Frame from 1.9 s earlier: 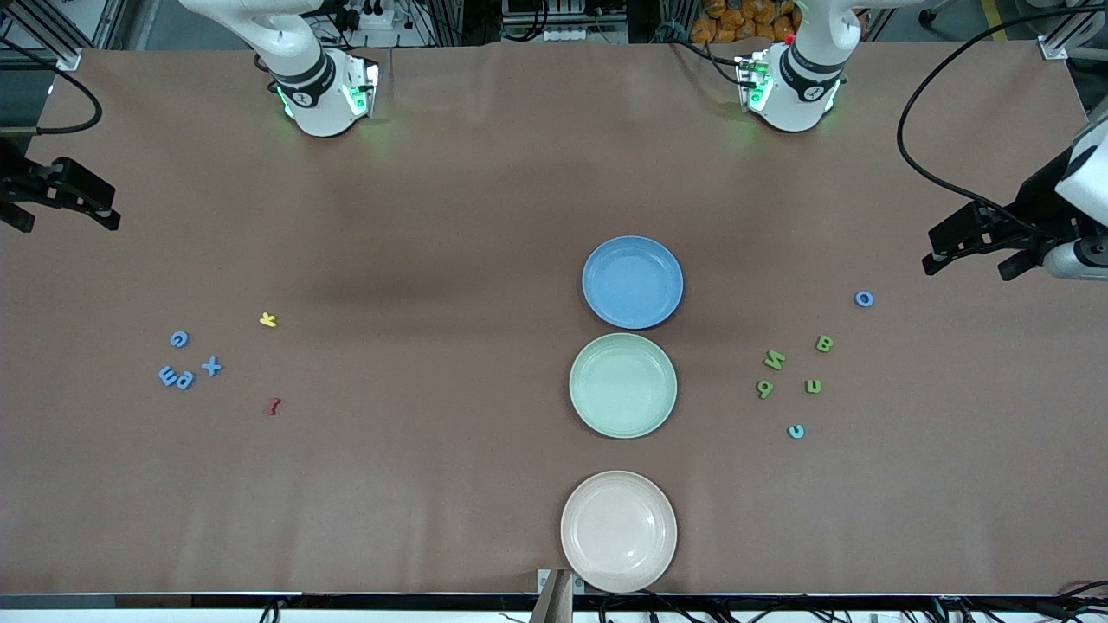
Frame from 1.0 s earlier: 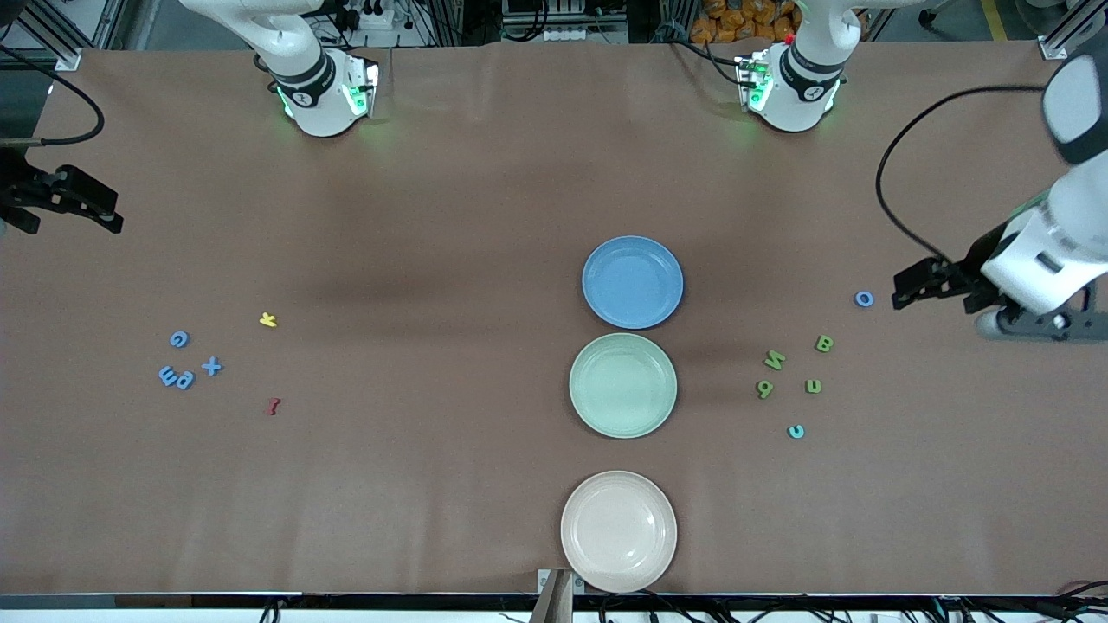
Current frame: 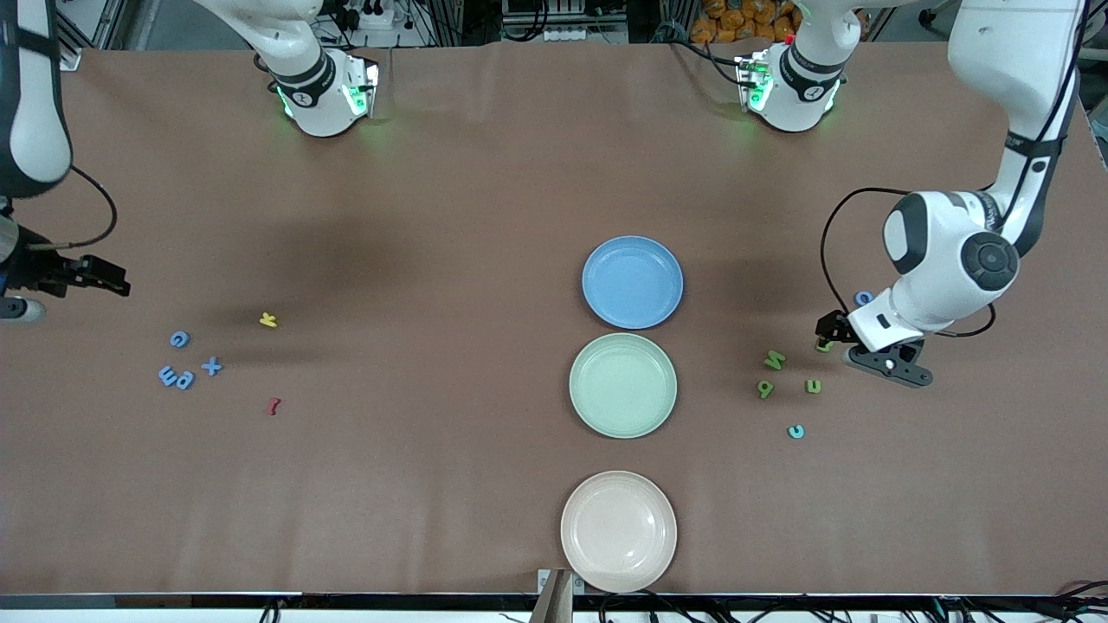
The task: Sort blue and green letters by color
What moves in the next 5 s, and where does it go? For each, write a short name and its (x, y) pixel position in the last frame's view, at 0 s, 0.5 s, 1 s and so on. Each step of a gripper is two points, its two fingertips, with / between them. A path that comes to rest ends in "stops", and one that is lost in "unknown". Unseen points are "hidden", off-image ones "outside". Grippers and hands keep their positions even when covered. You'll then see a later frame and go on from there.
green letter B: (824, 344) (824, 344) (824, 344) (824, 344) (824, 344) hidden hidden hidden hidden hidden (648, 389)
robot's left gripper: (822, 344)/(869, 360) (807, 342)/(851, 358) (802, 338)/(837, 353) (815, 341)/(835, 351) (822, 343)/(837, 350) (809, 343)/(821, 349) (777, 356)/(791, 359) (707, 370)/(722, 372) (657, 375)/(671, 375) (655, 380)/(670, 380) (646, 381)/(678, 380)
robot's right gripper: (69, 293)/(127, 292) (98, 318)/(150, 309) (110, 344)/(156, 319) (102, 375)/(143, 342) (125, 391)/(163, 357) (137, 395)/(174, 361) (145, 395)/(181, 361) (147, 394)/(183, 361) (147, 394)/(183, 361) (155, 390)/(176, 372) (159, 387)/(170, 378)

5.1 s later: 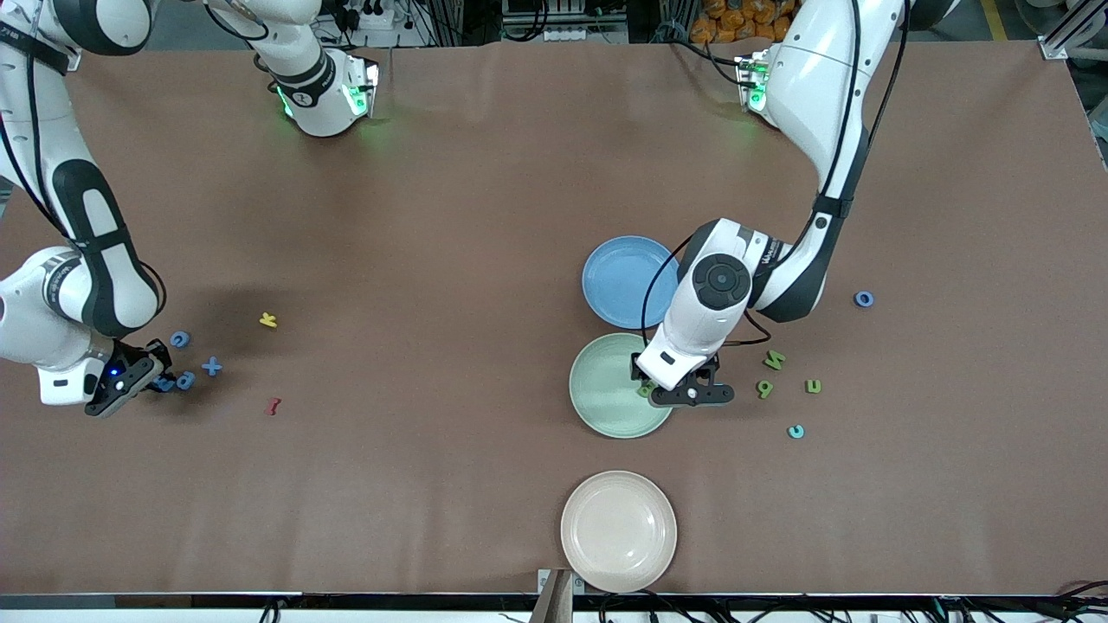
green letter N: (774, 360) (774, 360) hidden hidden hidden hidden hidden hidden hidden hidden (649, 407)
blue letter E: (164, 381) (184, 379) (212, 377) (230, 376) hidden hidden (473, 322) (518, 325) (547, 316) (576, 306) (602, 305)
robot's left gripper: (644, 381)/(680, 380) (683, 387)/(732, 392) (740, 367)/(786, 384) (743, 343)/(785, 363) (755, 345)/(796, 365) (760, 349)/(783, 361) (762, 353)/(779, 360) (734, 365)/(752, 369) (676, 364)/(694, 365) (646, 377)/(664, 376) (641, 390)/(676, 386)
robot's right gripper: (159, 387)/(170, 377) (181, 383)/(192, 374) (209, 379)/(220, 371) (247, 374)/(259, 368) (330, 352)/(344, 351) (403, 330)/(416, 334) (460, 317)/(470, 326) (514, 322)/(521, 333) (545, 314)/(550, 326) (576, 297)/(580, 309) (603, 303)/(604, 316)

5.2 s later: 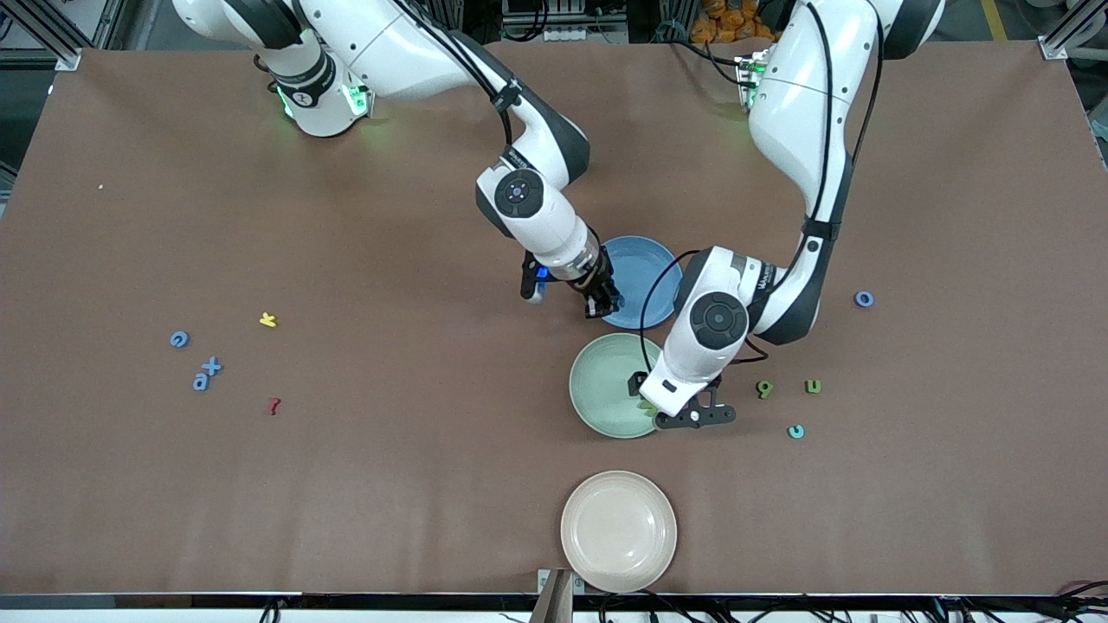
robot's left gripper: (643, 394)/(690, 389) (722, 410)/(772, 409) (781, 407)/(830, 407) (789, 393)/(837, 393) (798, 380)/(840, 380) (797, 381)/(835, 382) (797, 382)/(831, 383) (800, 384)/(822, 384) (805, 386)/(818, 385) (771, 392)/(784, 391) (695, 383)/(708, 379)
robot's right gripper: (615, 296)/(615, 308) (627, 272)/(626, 301) (590, 282)/(594, 324) (512, 326)/(524, 368) (446, 330)/(468, 370) (381, 332)/(412, 366) (300, 335)/(337, 362) (221, 347)/(263, 365) (179, 362)/(226, 368) (174, 376)/(220, 378) (164, 384)/(211, 381)

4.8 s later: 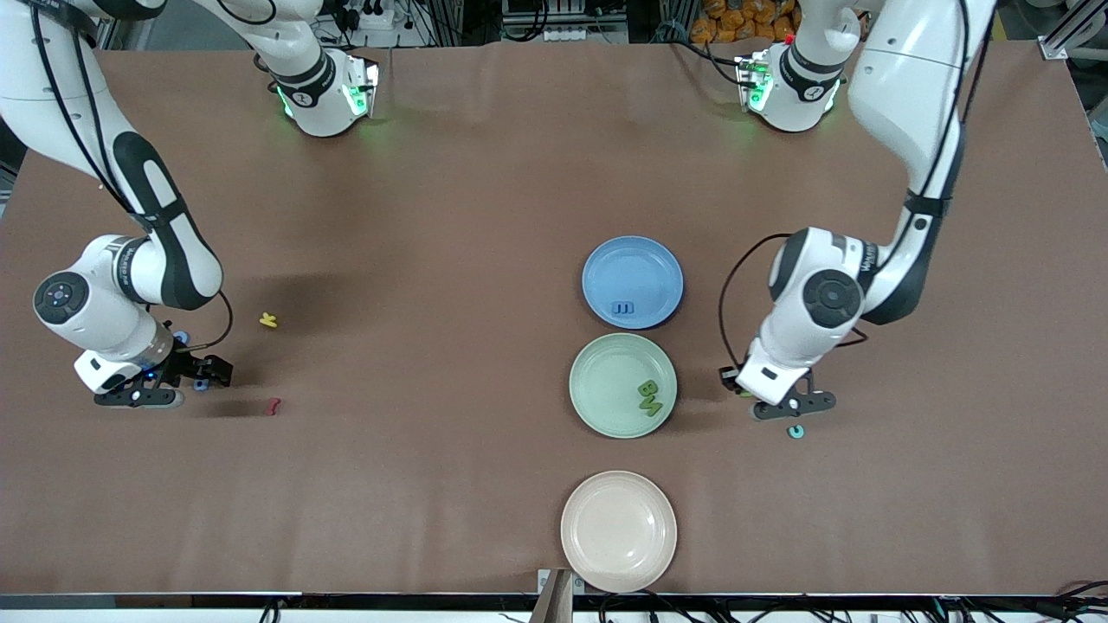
robot's left gripper: (736, 389)/(750, 387) (654, 374)/(667, 369) (635, 382)/(661, 372) (667, 386)/(714, 378) (733, 389)/(782, 394) (744, 385)/(790, 392) (745, 385)/(784, 391) (754, 387)/(772, 390) (752, 386)/(767, 387) (701, 387)/(716, 386) (645, 374)/(660, 371)
robot's right gripper: (177, 383)/(224, 382) (168, 382)/(214, 378) (187, 382)/(231, 378) (185, 377)/(227, 373) (179, 382)/(222, 378) (186, 383)/(228, 379) (181, 384)/(224, 379) (180, 383)/(222, 379) (193, 386)/(207, 385) (205, 382)/(218, 381) (252, 369)/(264, 371)

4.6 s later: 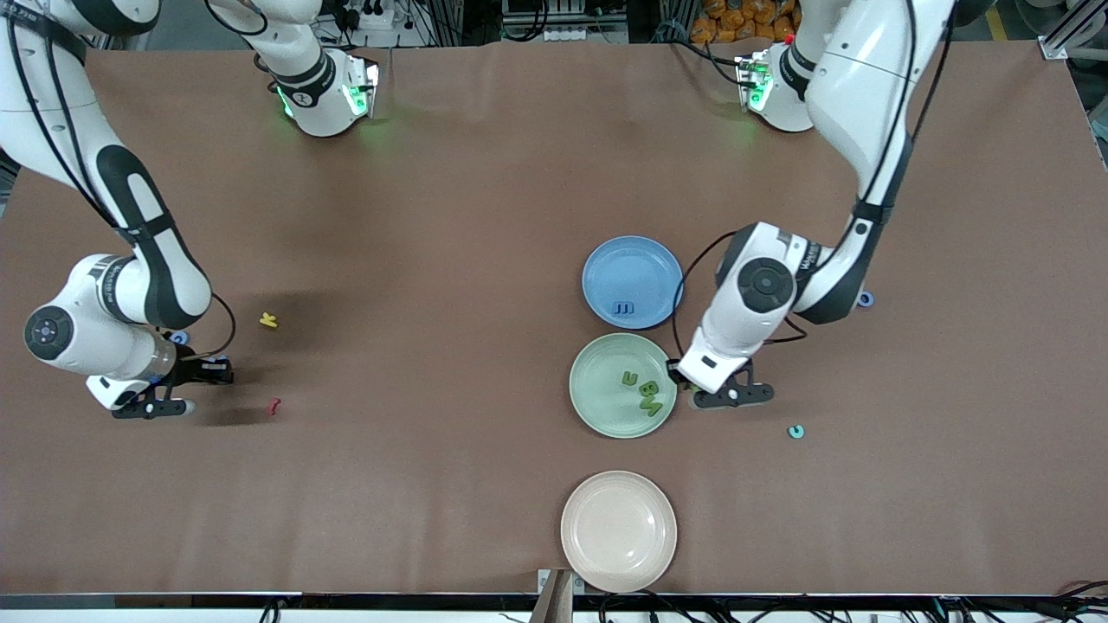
blue letter g: hidden hidden (402, 343) (452, 326) (533, 299) (594, 281) (632, 277) (661, 282) stops
robot's left gripper: (688, 385)/(703, 383) (639, 374)/(654, 371) (638, 385)/(672, 379) (737, 405)/(787, 402) (833, 413)/(884, 408) (882, 364)/(943, 357) (902, 295)/(967, 287) (930, 246)/(1000, 240) (932, 234)/(1003, 228) (917, 232)/(989, 228) (902, 229)/(975, 228)
robot's right gripper: (215, 379)/(227, 378) (266, 367)/(278, 369) (352, 353)/(363, 358) (455, 323)/(464, 332) (525, 295)/(531, 307) (588, 281)/(592, 294) (626, 272)/(629, 286) (618, 265)/(629, 305) (553, 304)/(571, 344) (459, 316)/(487, 351) (352, 340)/(389, 368)

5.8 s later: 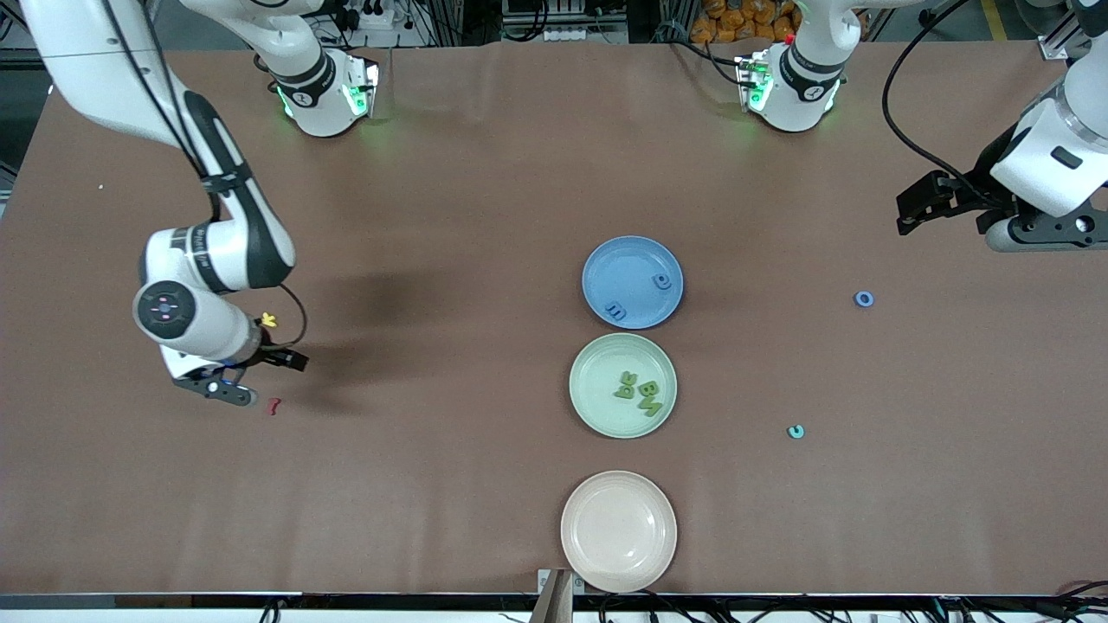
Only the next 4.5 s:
blue letter X: hidden hidden hidden (218, 363) (218, 363) (218, 363) (218, 363) (241, 362) hidden hidden
robot's right gripper: (252, 350)/(296, 364) (186, 357)/(234, 360) (179, 363)/(226, 358) (191, 363)/(236, 356) (195, 364)/(240, 356) (206, 364)/(239, 359) (212, 364)/(230, 361) (237, 362)/(253, 359) (320, 350)/(336, 352) (451, 320)/(466, 327)

